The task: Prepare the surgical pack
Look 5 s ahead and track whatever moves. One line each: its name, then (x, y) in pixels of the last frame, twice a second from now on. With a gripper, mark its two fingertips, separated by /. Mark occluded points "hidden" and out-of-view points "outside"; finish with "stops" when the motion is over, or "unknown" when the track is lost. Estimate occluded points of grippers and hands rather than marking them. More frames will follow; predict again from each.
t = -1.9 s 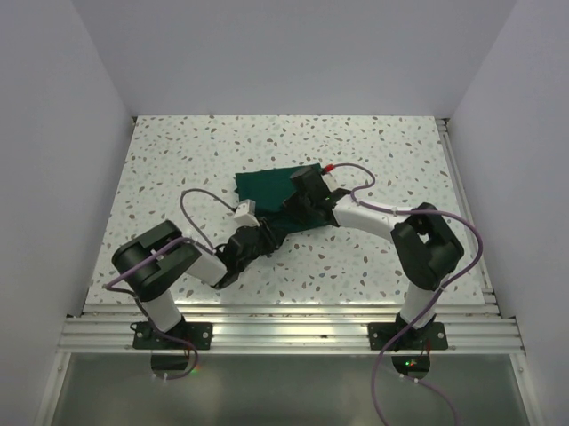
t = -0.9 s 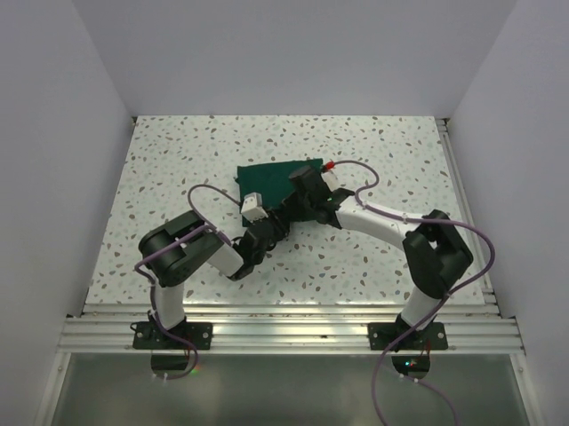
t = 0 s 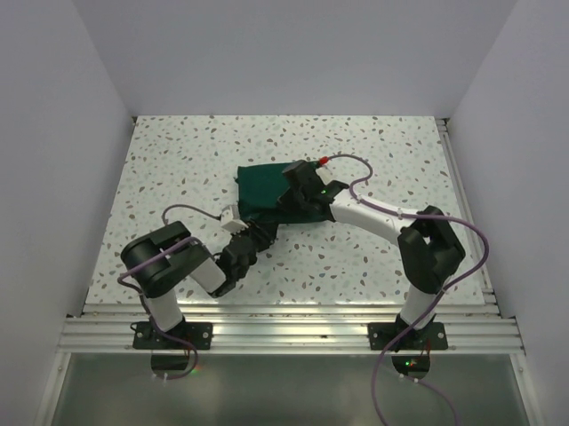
robot's left gripper: (270, 224)/(276, 221) (274, 230)/(275, 229) (275, 230)/(275, 230) (284, 219)/(284, 219) (286, 212)/(286, 212) (285, 211)/(285, 211) (278, 214)/(278, 214) (264, 238)/(264, 238) (253, 240)/(254, 239) (248, 223)/(254, 223) (251, 196)/(262, 197)
robot's right gripper: (279, 204)/(279, 204) (278, 202)/(278, 202) (278, 203)/(278, 203) (278, 205)/(278, 205) (283, 211)/(283, 211) (285, 214)/(285, 214) (286, 214)/(286, 214) (286, 216)/(286, 216) (286, 225)/(291, 229) (291, 223)/(304, 229) (294, 184)/(316, 184)

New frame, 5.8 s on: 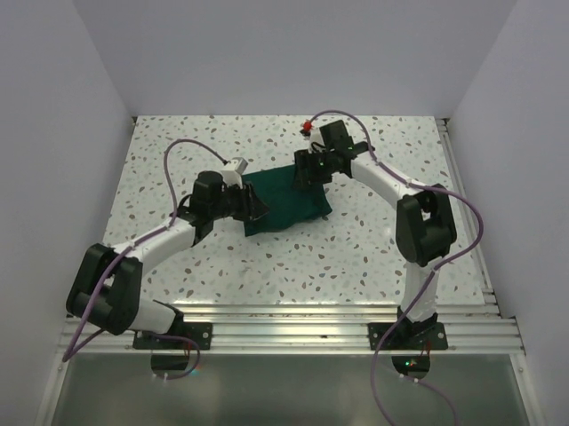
dark green surgical drape: (284, 199) (284, 198) (283, 197) (282, 199) (287, 208) (288, 210) (287, 208) (288, 207) stops
robot's left gripper: (262, 207)/(268, 208) (261, 216)/(264, 216) (258, 224)/(260, 224) (260, 228)/(262, 228) (264, 236)/(265, 237) (263, 223)/(268, 224) (257, 241)/(260, 241) (248, 237)/(252, 237) (259, 191)/(269, 194) (289, 194)/(299, 201) (293, 196)/(302, 204)
robot's right gripper: (293, 188)/(306, 185) (301, 201)/(302, 200) (305, 208)/(310, 207) (313, 229)/(324, 227) (331, 213)/(346, 212) (318, 214)/(325, 214) (322, 216)/(326, 217) (329, 210)/(334, 211) (333, 203)/(343, 206) (312, 219)/(322, 221) (311, 232)/(313, 232)

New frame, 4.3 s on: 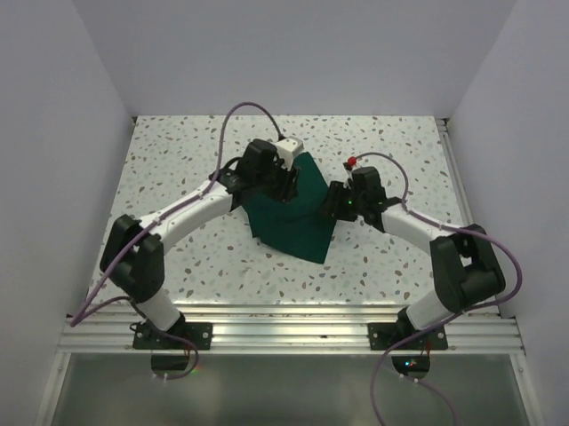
dark green surgical drape: (292, 208) (292, 208) (292, 210) (292, 211) (292, 211) (294, 213) (296, 217) (297, 219) (297, 218) (296, 213) (298, 212)
robot's left gripper: (285, 187)/(296, 193) (292, 194)/(301, 201) (294, 205)/(302, 212) (296, 209)/(302, 214) (304, 214)/(305, 215) (307, 213)/(308, 213) (308, 216)/(310, 217) (304, 218)/(313, 225) (310, 223)/(310, 223) (312, 213)/(312, 213) (312, 212)/(313, 212)
robot's right gripper: (319, 211)/(330, 214) (309, 231)/(315, 232) (316, 237)/(316, 237) (318, 238)/(318, 238) (322, 240)/(322, 240) (322, 240)/(323, 240) (320, 239)/(322, 239) (321, 240)/(323, 241) (321, 240)/(323, 240) (321, 240)/(322, 240) (318, 232)/(320, 232)

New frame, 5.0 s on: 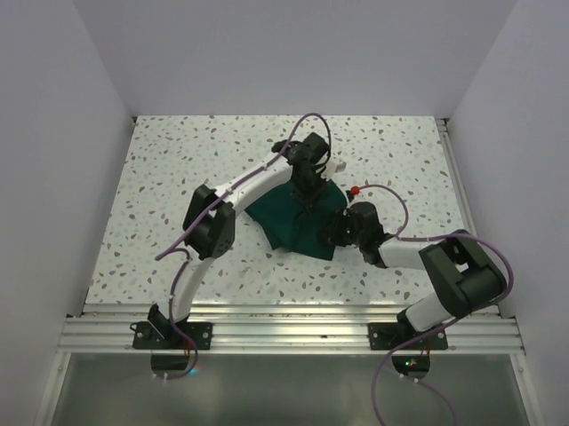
dark green surgical drape: (298, 212) (299, 207) (298, 202) (296, 198) (293, 191) (298, 194) (301, 199) (304, 205) (306, 214) stops
robot's left gripper: (312, 212)/(313, 212) (315, 202)/(316, 203) (317, 199)/(317, 199) (316, 194)/(317, 195) (311, 184)/(312, 185) (314, 186)/(315, 187) (320, 199)/(321, 200) (323, 205)/(324, 206) (326, 217)/(326, 217) (324, 227)/(326, 228) (321, 215)/(332, 223)
robot's right gripper: (318, 232)/(320, 232) (318, 228)/(319, 228) (312, 219)/(312, 219) (306, 211)/(307, 211) (301, 200)/(302, 200) (296, 208)/(296, 208) (307, 219)/(307, 219) (310, 221)/(310, 221) (323, 228)/(323, 228) (360, 235)/(365, 239) (356, 219)/(373, 231)

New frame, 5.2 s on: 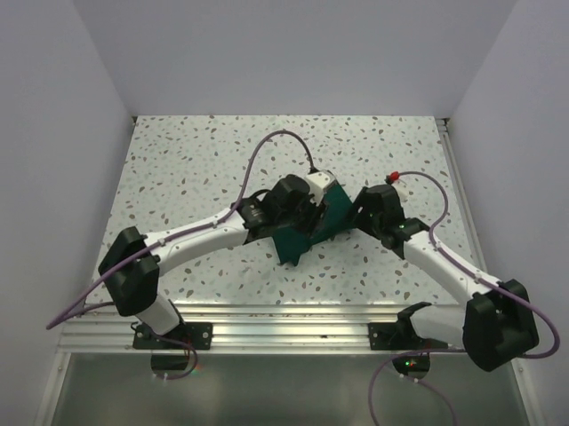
robot's left gripper: (312, 216)/(323, 225) (304, 241)/(309, 246) (299, 247)/(299, 247) (287, 239)/(299, 251) (295, 227)/(312, 249) (303, 233)/(314, 252) (302, 240)/(307, 250) (302, 242)/(307, 251) (294, 232)/(309, 256) (251, 209)/(280, 222) (211, 215)/(240, 215)
robot's right gripper: (347, 213)/(364, 224) (340, 214)/(353, 221) (345, 211)/(357, 215) (342, 203)/(364, 210) (339, 214)/(360, 227) (339, 216)/(354, 226) (341, 209)/(354, 214) (340, 201)/(353, 205) (340, 179)/(366, 186) (346, 182)/(373, 187) (356, 200)/(384, 204)

